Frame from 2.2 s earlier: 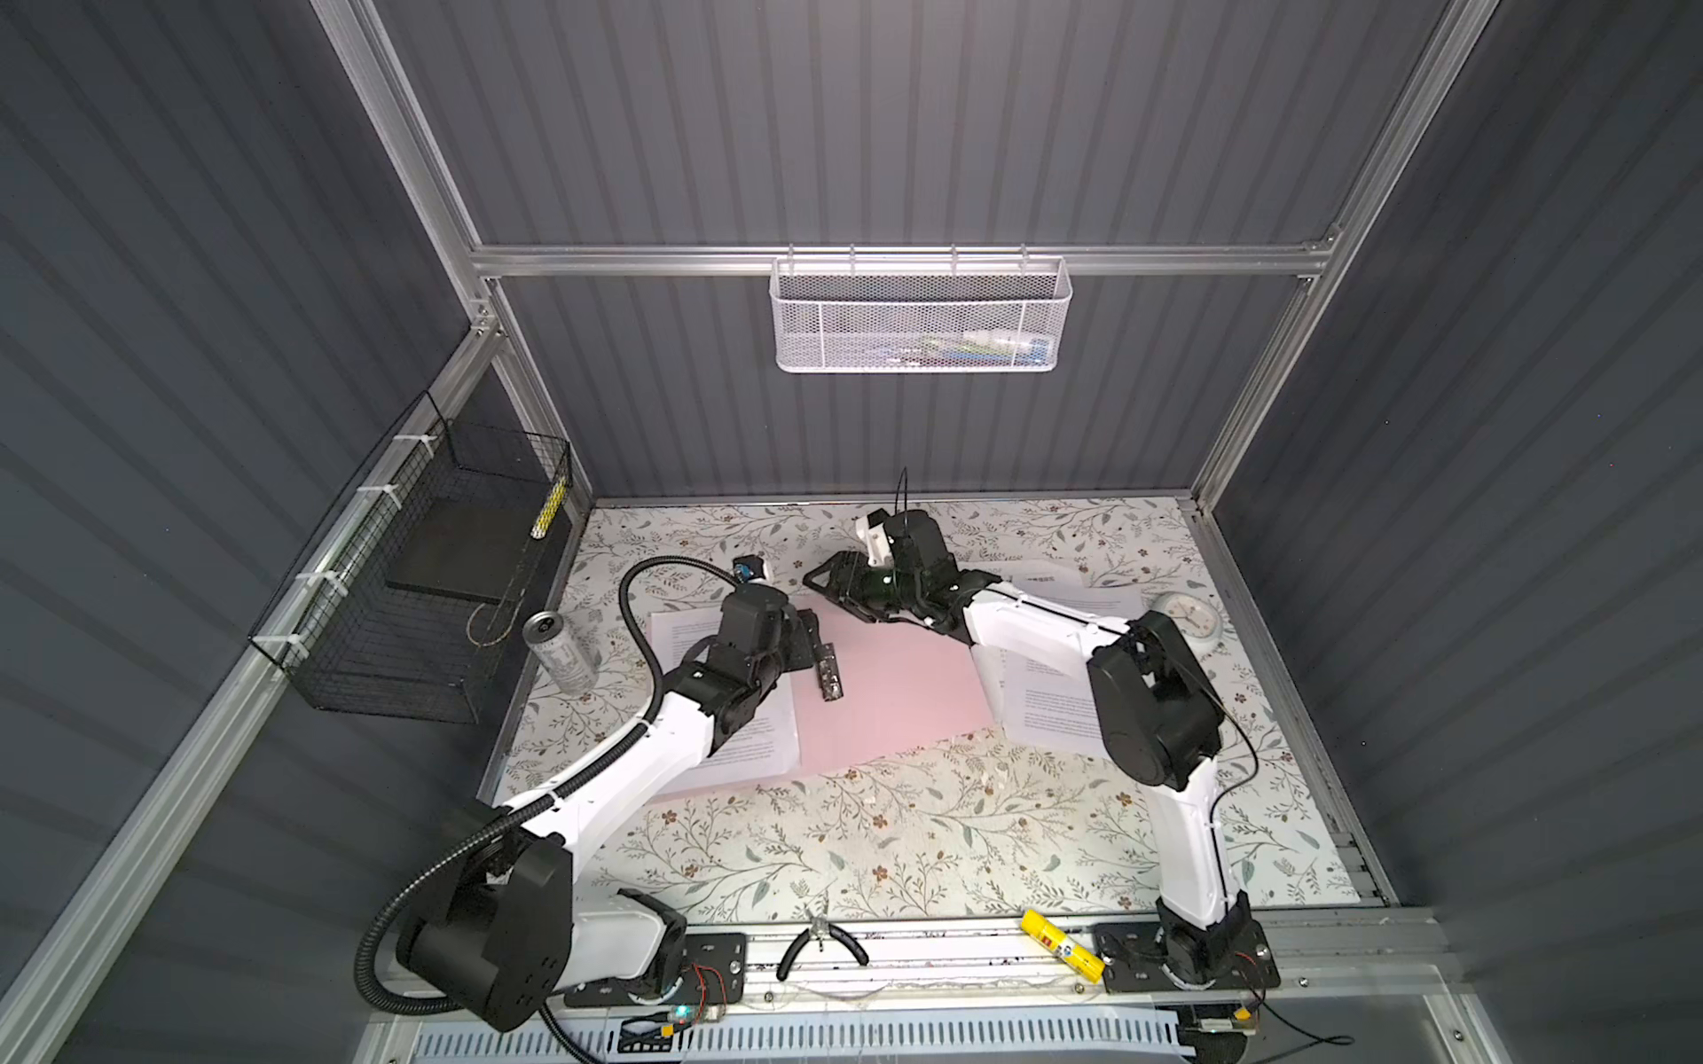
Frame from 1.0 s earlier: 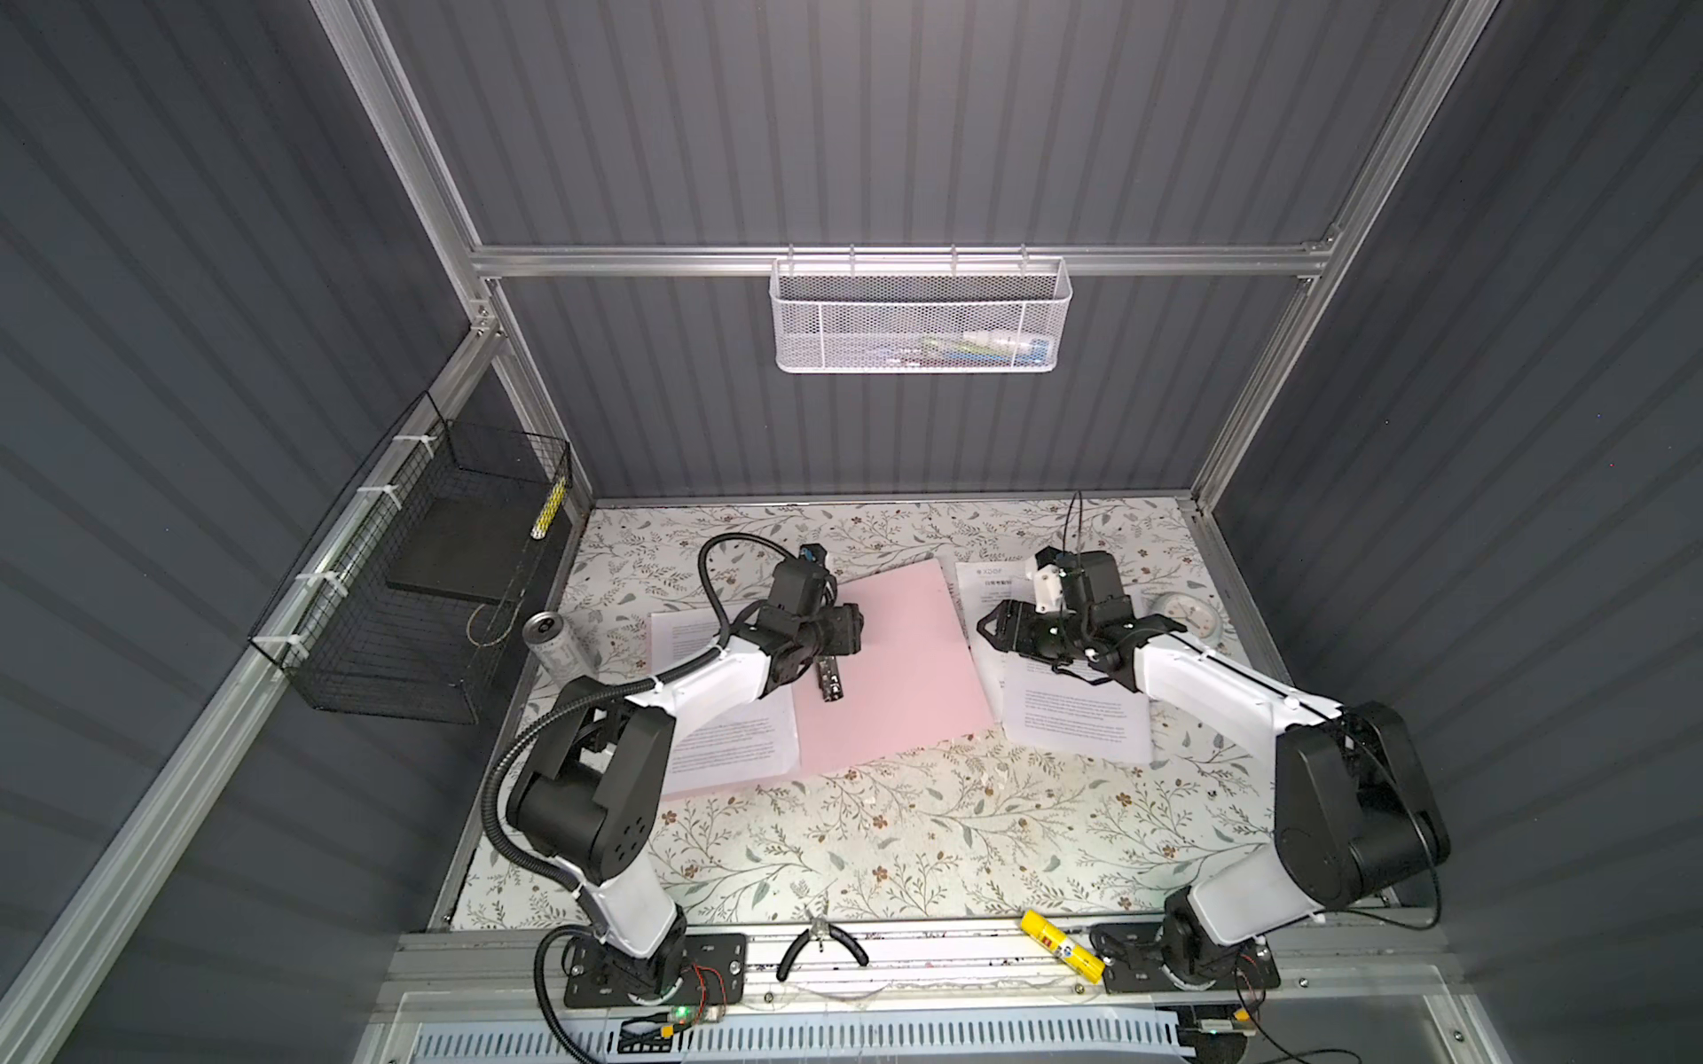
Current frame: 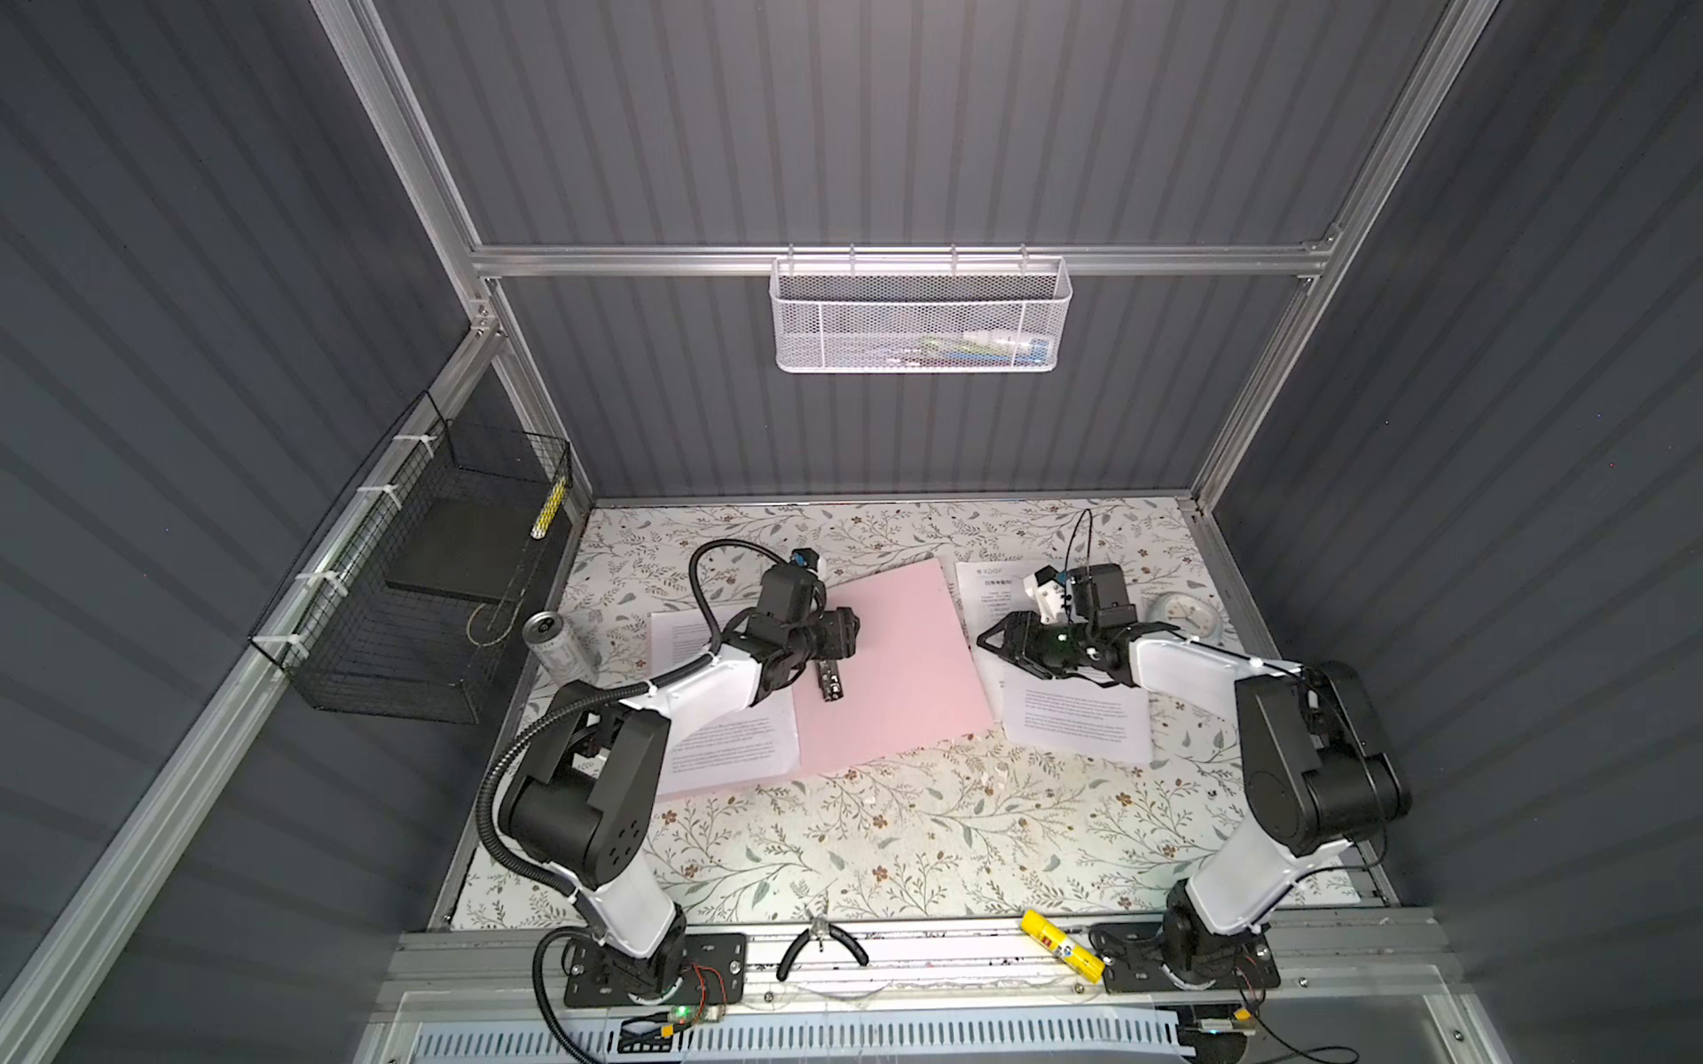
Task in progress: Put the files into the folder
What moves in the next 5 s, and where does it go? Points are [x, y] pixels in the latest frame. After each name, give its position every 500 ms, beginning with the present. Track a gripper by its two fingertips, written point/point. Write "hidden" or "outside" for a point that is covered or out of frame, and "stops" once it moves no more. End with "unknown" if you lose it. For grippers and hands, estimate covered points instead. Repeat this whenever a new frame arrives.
robot's left gripper: [820, 624]/[857, 623] [821, 628]/[858, 626] [823, 624]/[858, 622] [811, 640]/[847, 637] [774, 682]/[803, 677] [744, 720]/[772, 711] [744, 740]/[768, 730] [744, 742]/[768, 731] [744, 738]/[766, 727] [744, 736]/[764, 726] [748, 722]/[766, 713]
robot's right gripper: [979, 642]/[999, 653] [963, 654]/[977, 666] [960, 652]/[966, 658] [976, 656]/[985, 662] [890, 631]/[901, 631] [823, 663]/[831, 663] [821, 683]/[828, 683] stops

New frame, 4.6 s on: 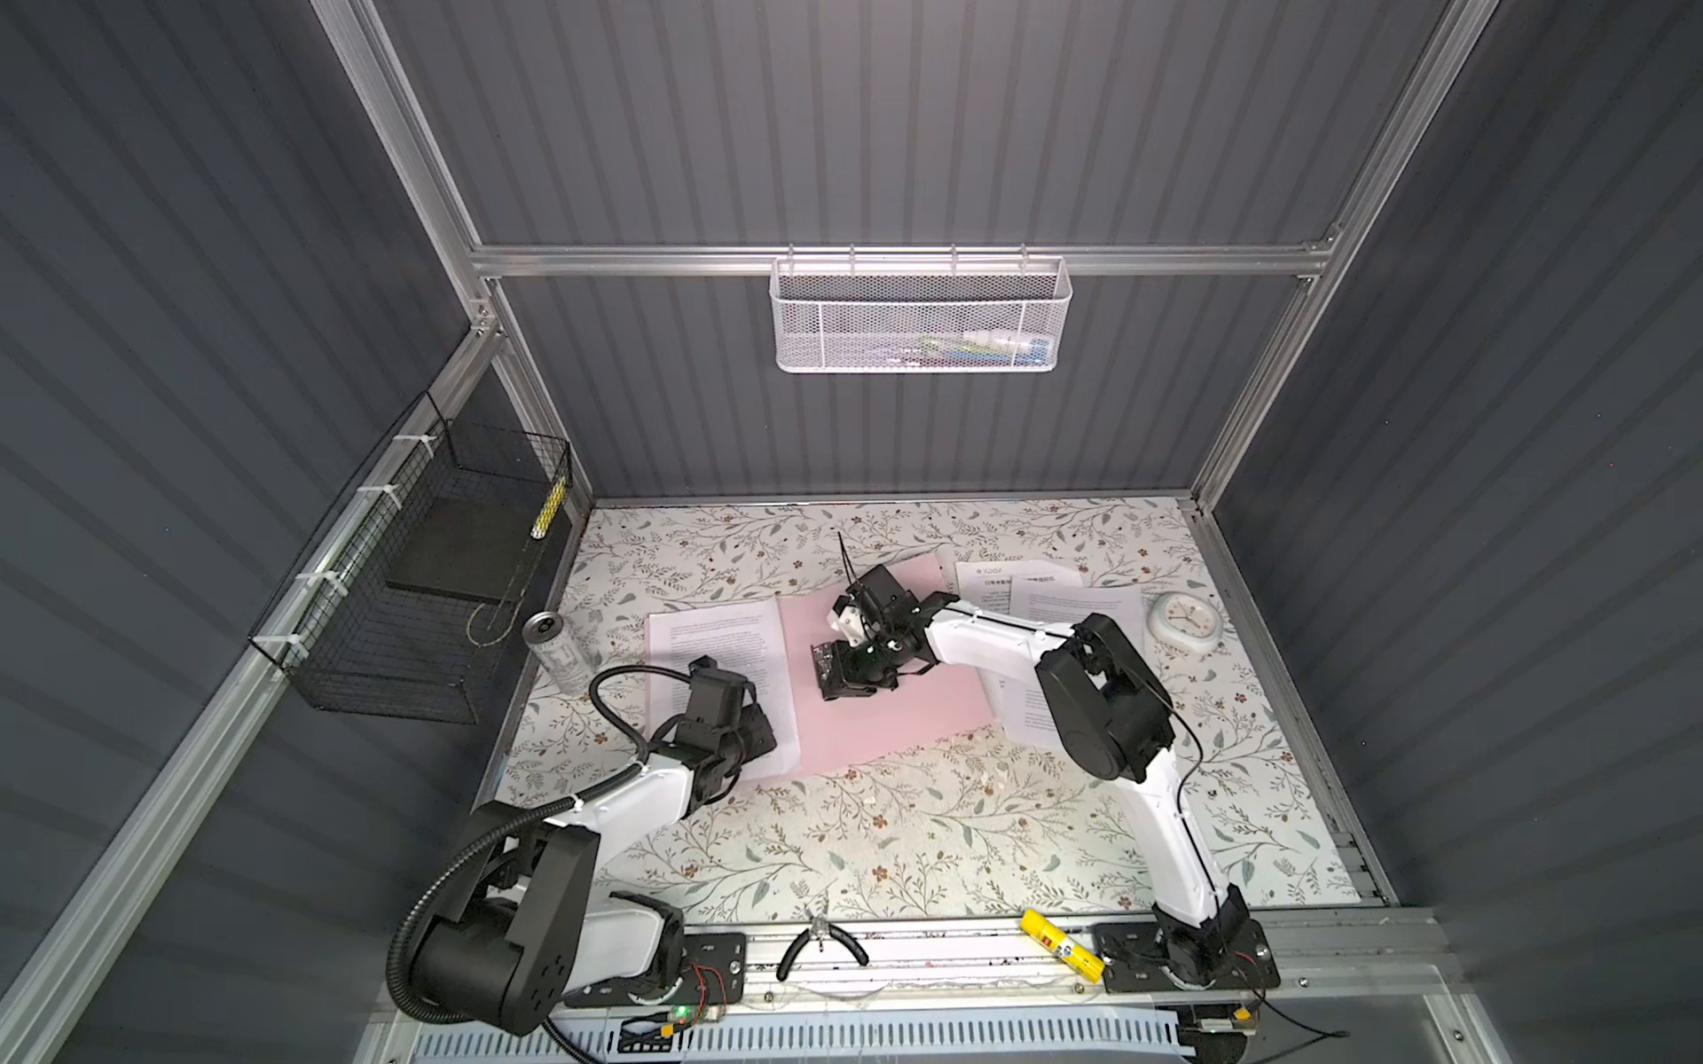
pink folder: [812, 676] [812, 673] [834, 669] [849, 666] stops
printed paper sheet: [721, 692] [724, 689] [744, 676] [760, 669] stops
robot's right gripper: [823, 694]/[825, 694] [829, 689]/[830, 689] [843, 683]/[843, 683] [867, 681]/[868, 681] [875, 677]/[876, 677] [876, 671]/[877, 672] [876, 661]/[878, 663] [889, 656]/[891, 658] [863, 669]/[865, 671] [849, 587]/[852, 589] [862, 547]/[890, 564]

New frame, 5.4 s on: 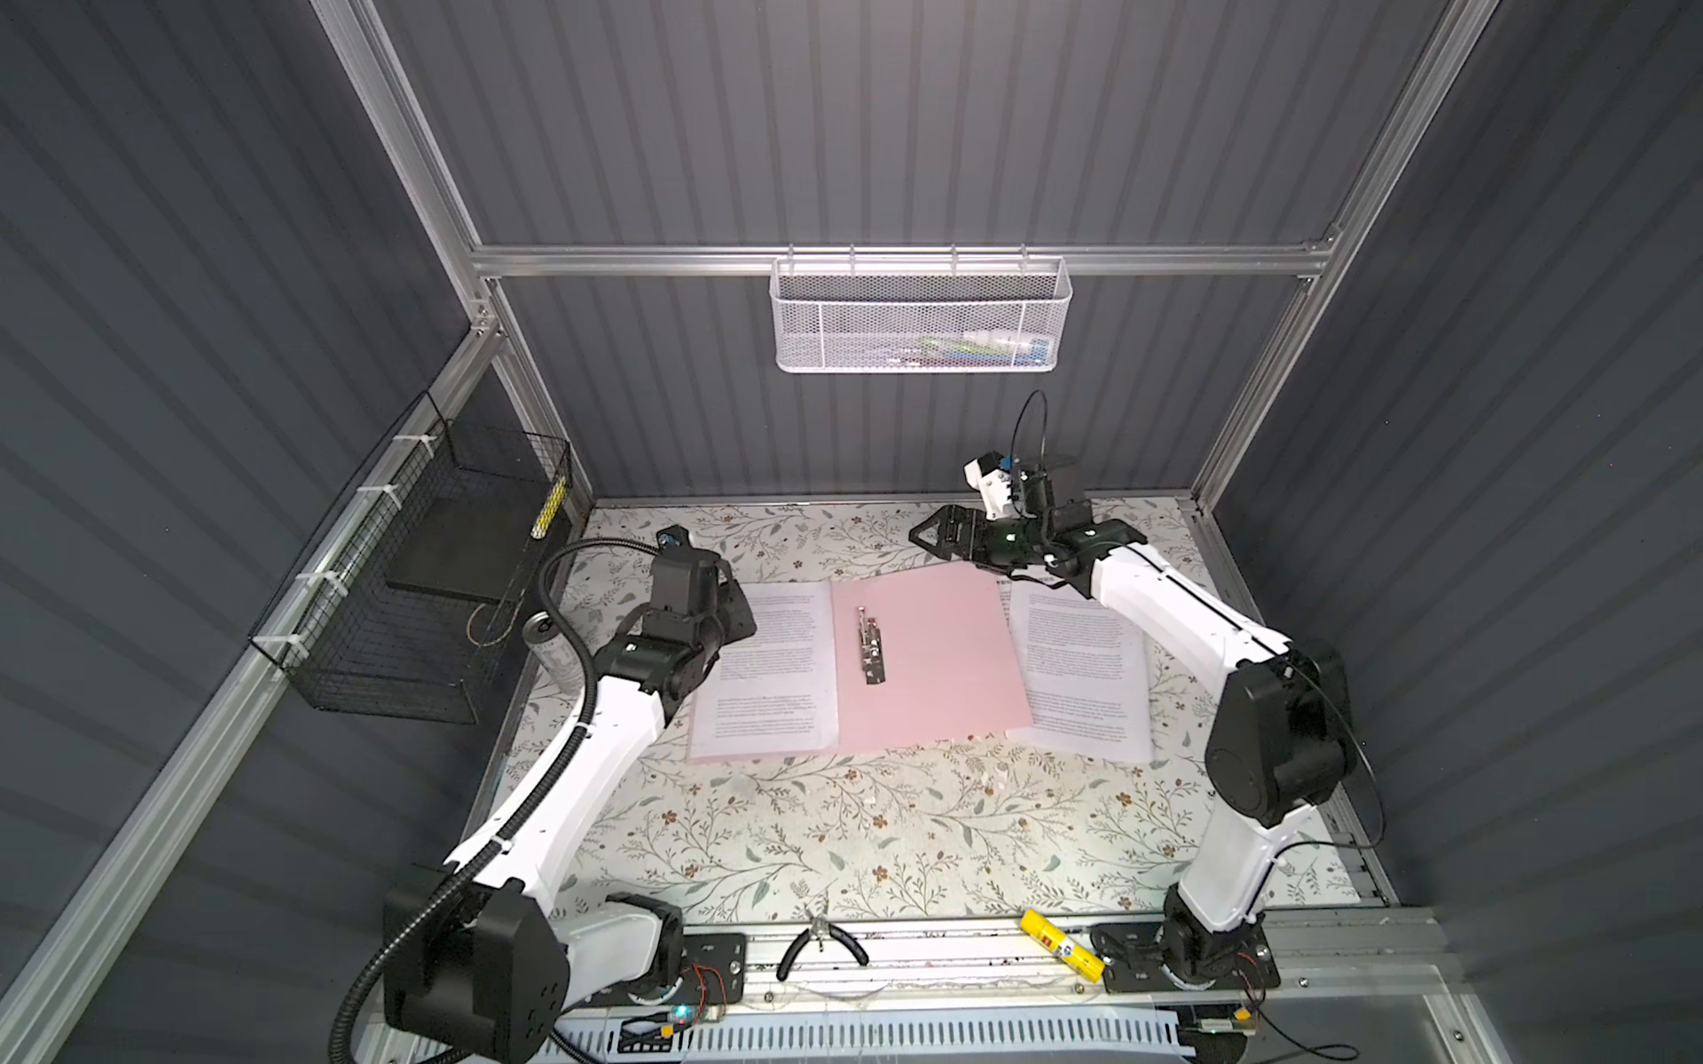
printed paper sheet: [1078, 670] [1078, 670] [1078, 670] [1077, 669] [1075, 668] [1088, 652] [1110, 556] [979, 551] [953, 592] [942, 644] [942, 644]
robot's left gripper: [710, 607]/[741, 597] [771, 613]/[799, 607] [794, 616]/[820, 611] [797, 612]/[821, 608] [799, 616]/[822, 612] [798, 614]/[820, 610] [790, 612]/[814, 606] [782, 607]/[807, 601] [775, 608]/[801, 602] [774, 621]/[800, 616] [774, 623]/[800, 617]
robot's right gripper: [910, 536]/[951, 548] [1084, 569]/[1132, 597] [1138, 633]/[1175, 667] [1121, 648]/[1143, 674] [1127, 651]/[1133, 658] [1144, 631]/[1145, 632] [1131, 535]/[1132, 535] [1005, 525]/[1006, 526] [969, 537]/[970, 537] [987, 607]/[987, 607] [985, 612]/[985, 612]

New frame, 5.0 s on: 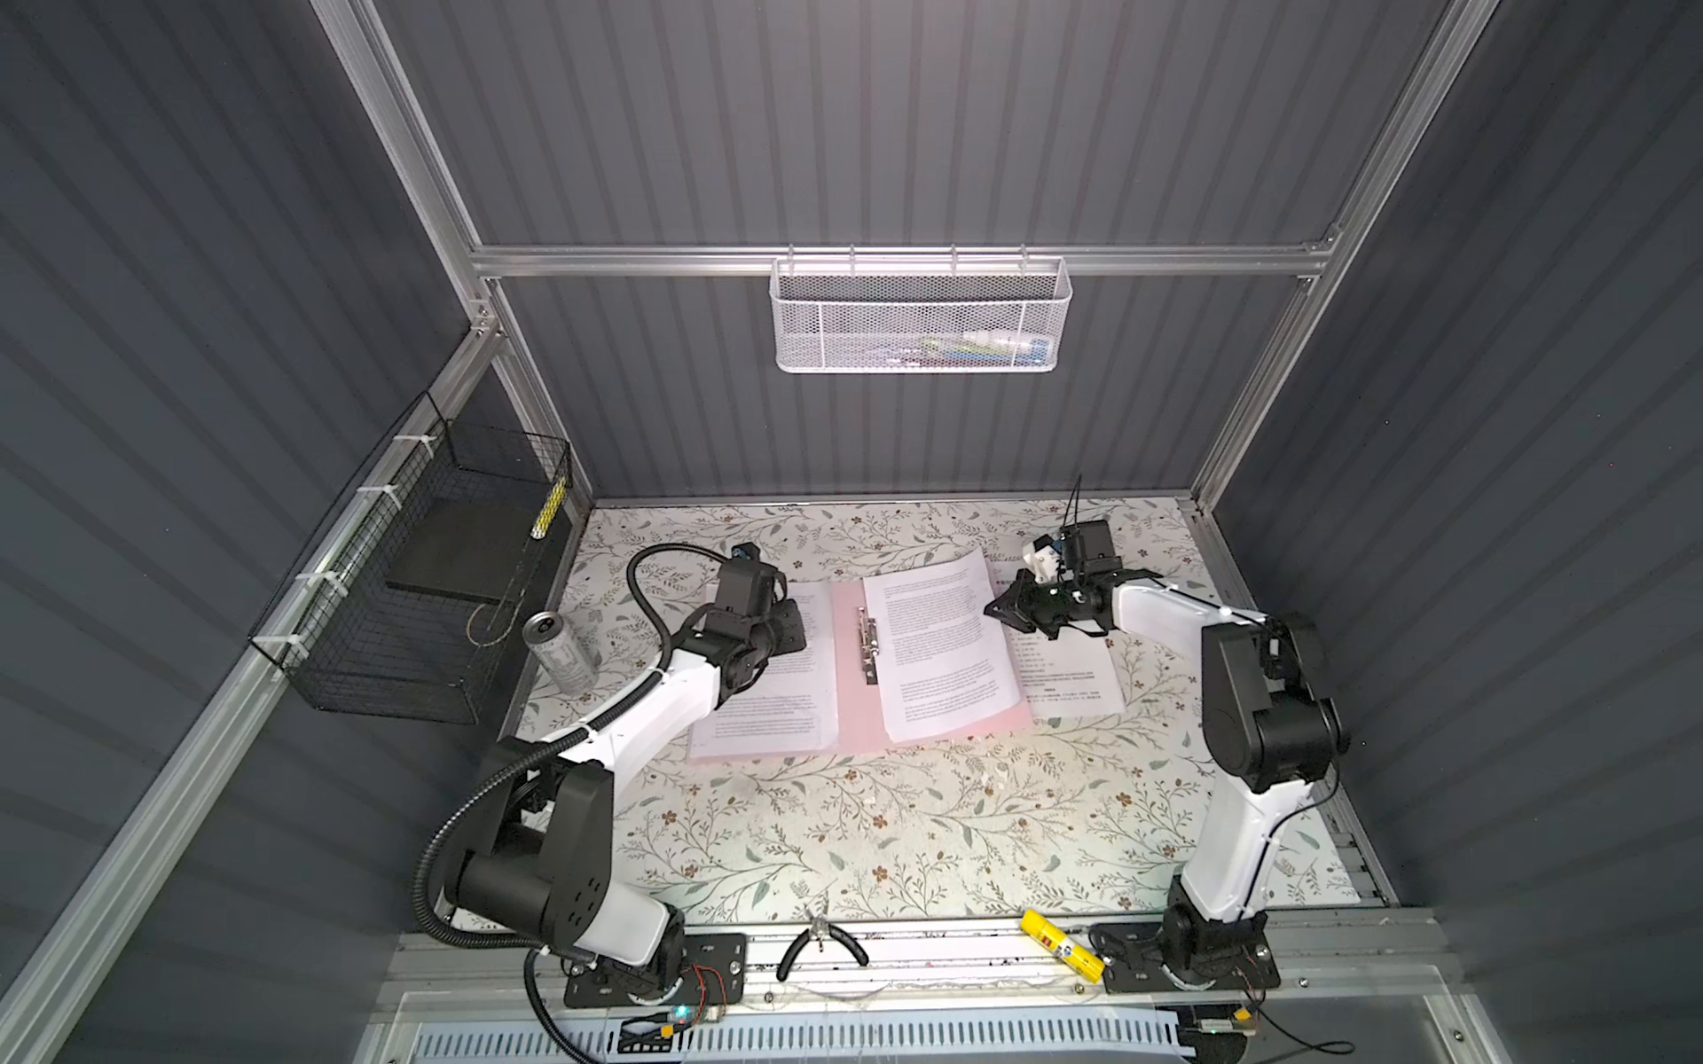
robot's left gripper: [774, 622]/[800, 617] [775, 624]/[800, 618] [775, 625]/[800, 620] [776, 625]/[801, 619] [777, 625]/[802, 620] [776, 626]/[802, 620] [758, 621]/[816, 608] [768, 619]/[825, 610] [783, 621]/[837, 615] stops
robot's right gripper: [985, 611]/[986, 612] [979, 610]/[979, 611] [975, 610]/[989, 622] [1004, 602]/[1028, 617] [1021, 595]/[1044, 609] [1027, 575]/[1051, 590] [1069, 515]/[1091, 546] [1084, 550]/[1115, 580] [1087, 605]/[1111, 621] [1088, 627]/[1112, 642] [1088, 634]/[1103, 644]

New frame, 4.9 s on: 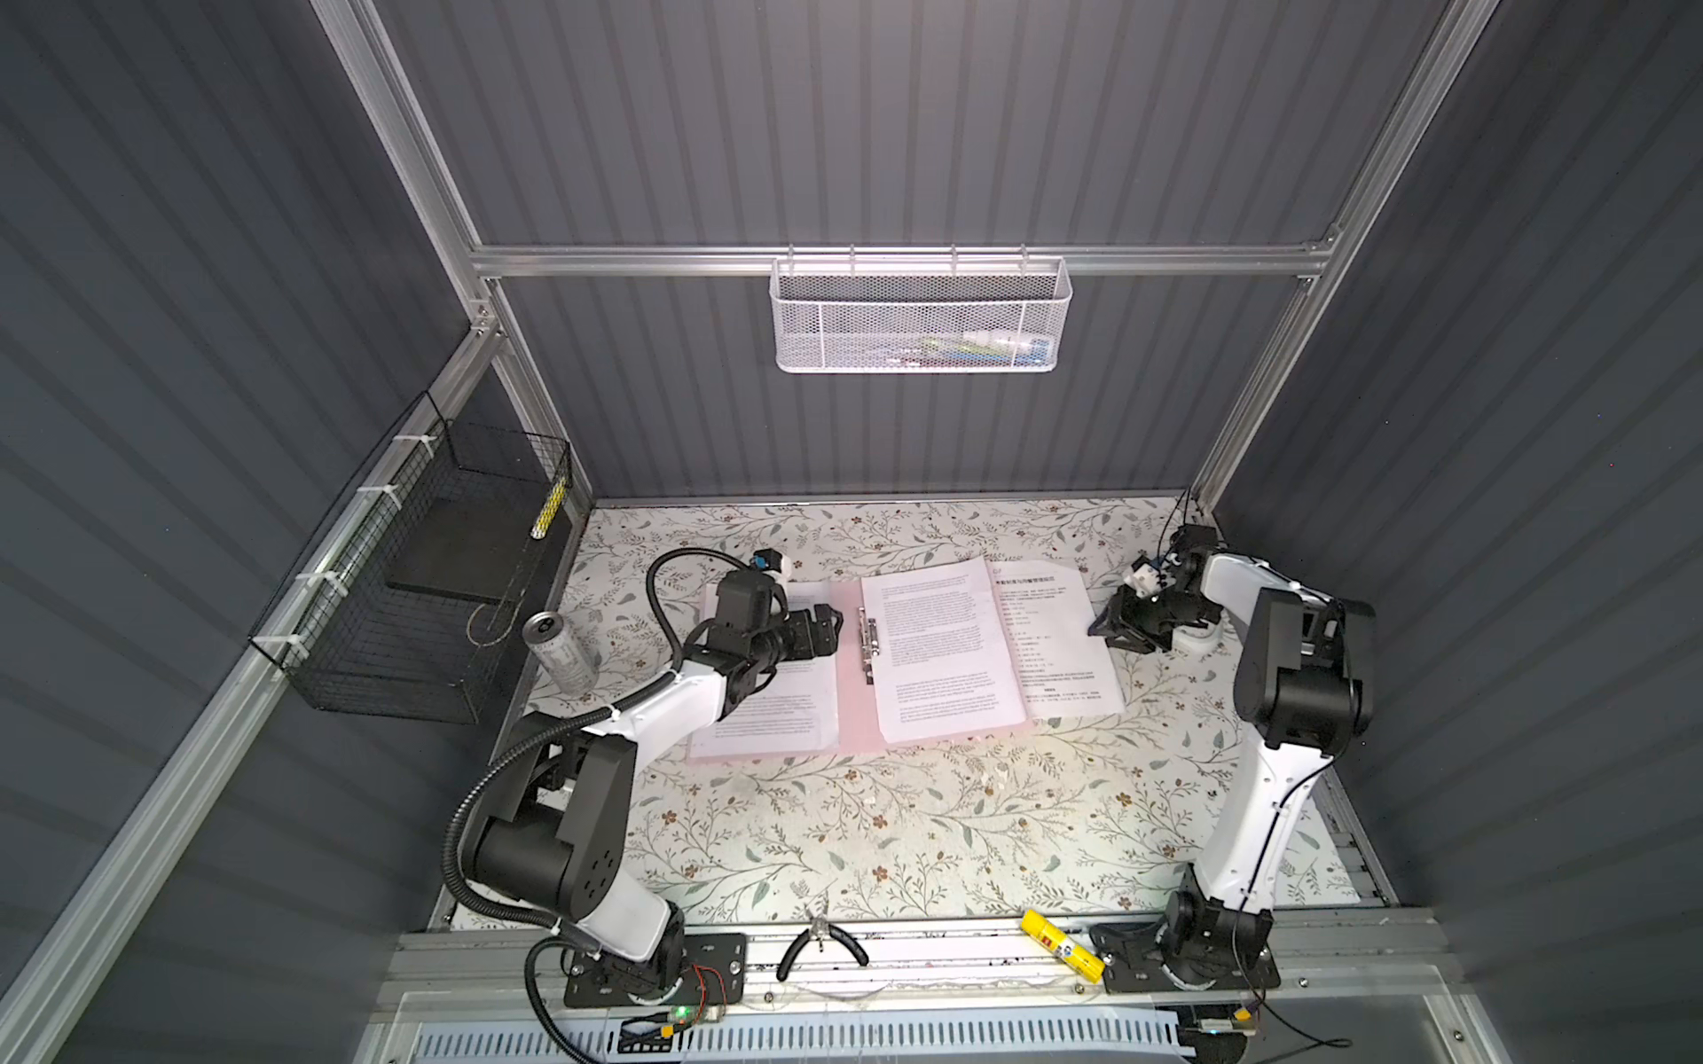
white document with bold heading: [1043, 641] [1035, 638] [1017, 633] [1009, 629] [1020, 612] [1043, 606] [1069, 596] [1101, 637] [1121, 680] stops
robot's left gripper: [789, 623]/[840, 618] [791, 623]/[842, 618] [794, 628]/[844, 622] [797, 623]/[847, 618] [800, 624]/[849, 618] [800, 624]/[848, 618] [801, 620]/[849, 613] [800, 624]/[848, 617] [797, 632]/[844, 625] [867, 586]/[915, 585] [984, 604]/[1028, 609]
robot's right gripper: [1089, 633]/[1104, 643] [1080, 632]/[1092, 641] [1061, 626]/[1069, 633] [1055, 628]/[1056, 629] [1075, 590]/[1076, 590] [1096, 562]/[1097, 563] [1101, 586]/[1101, 587] [1065, 493]/[1066, 493] [1042, 505]/[1059, 512] [1160, 622]/[1201, 659] [1206, 662]/[1247, 705]

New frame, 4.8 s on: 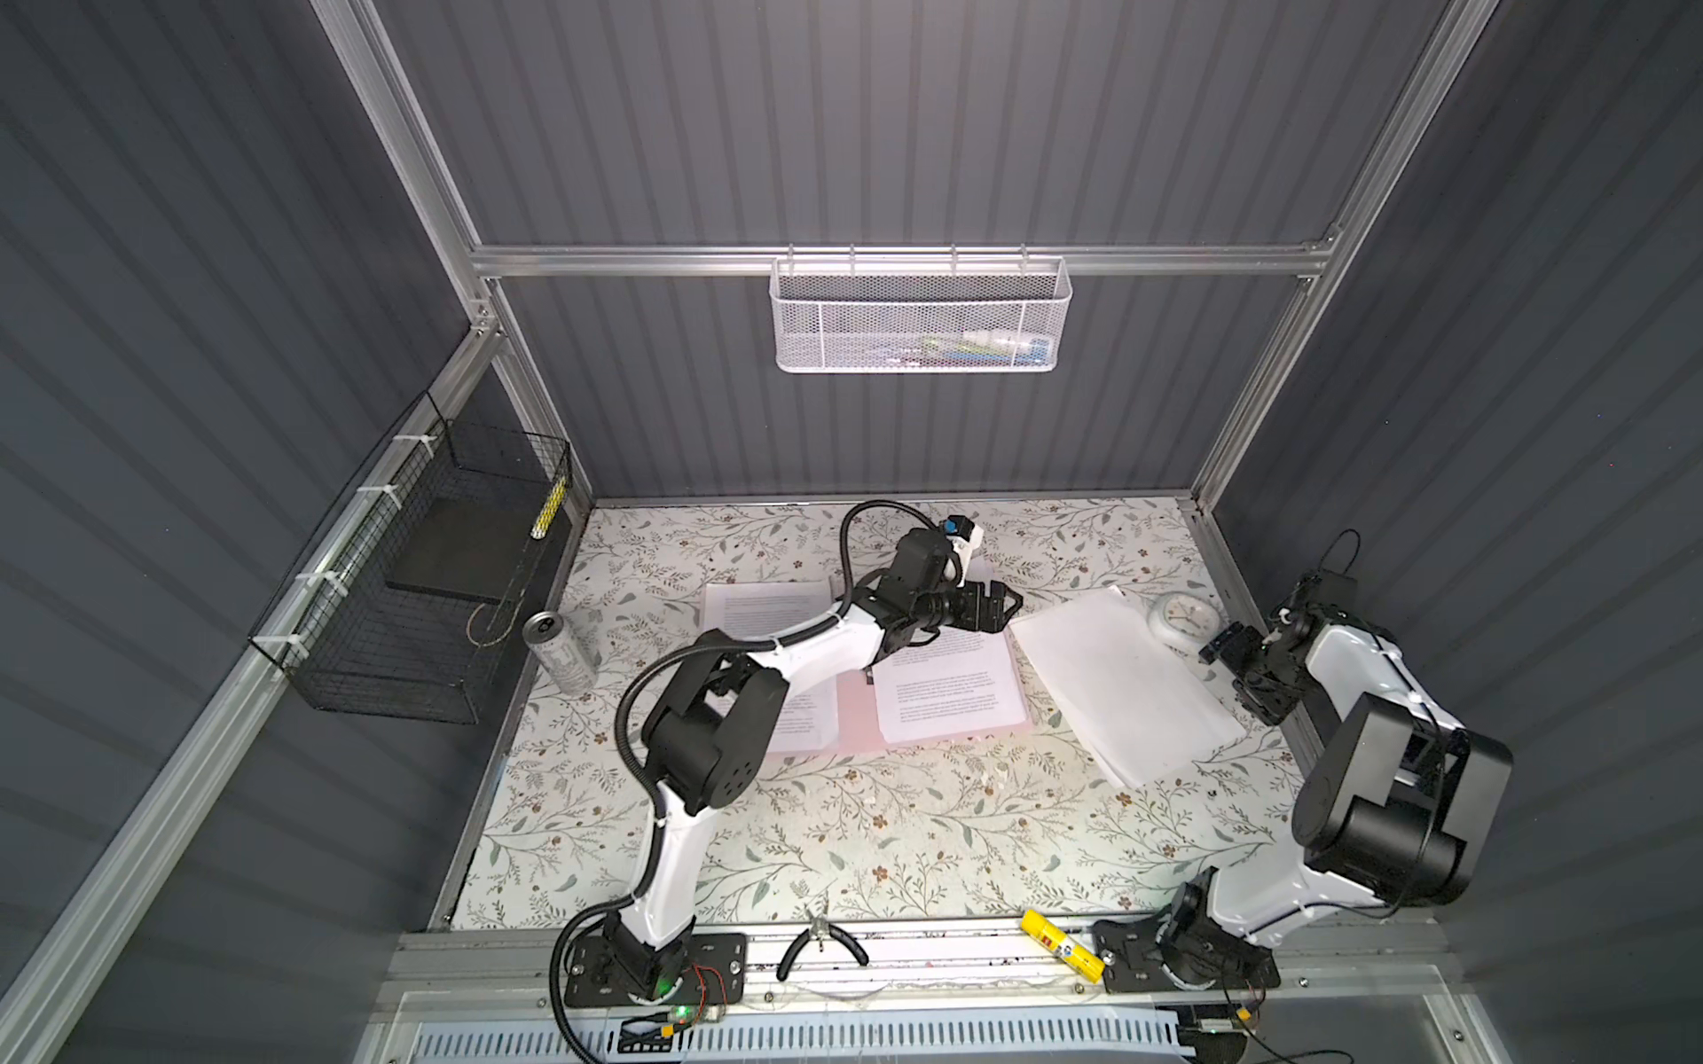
white document with bold heading: [1126, 686] [1126, 686] [1116, 678] [1088, 666] [1080, 661] [1080, 658] [1072, 653] [1062, 654] [1051, 657] [1057, 656] [1067, 638]
robot's left gripper: [971, 591]/[1018, 598] [1000, 608]/[1041, 612] [1017, 604]/[1056, 606] [1016, 606]/[1056, 608] [1014, 612]/[1053, 614] [1009, 625]/[1048, 627] [1008, 624]/[1046, 625] [1005, 621]/[1042, 623] stops
robot's right gripper: [1202, 661]/[1242, 704] [1210, 684]/[1255, 726] [1190, 686]/[1230, 727] [1123, 681]/[1162, 718] [1143, 664]/[1182, 703] [1135, 667]/[1170, 705] [1111, 649]/[1132, 682] [1089, 630]/[1110, 657] [1078, 676]/[1106, 701] [1083, 676]/[1109, 695] [1110, 653]/[1112, 654]

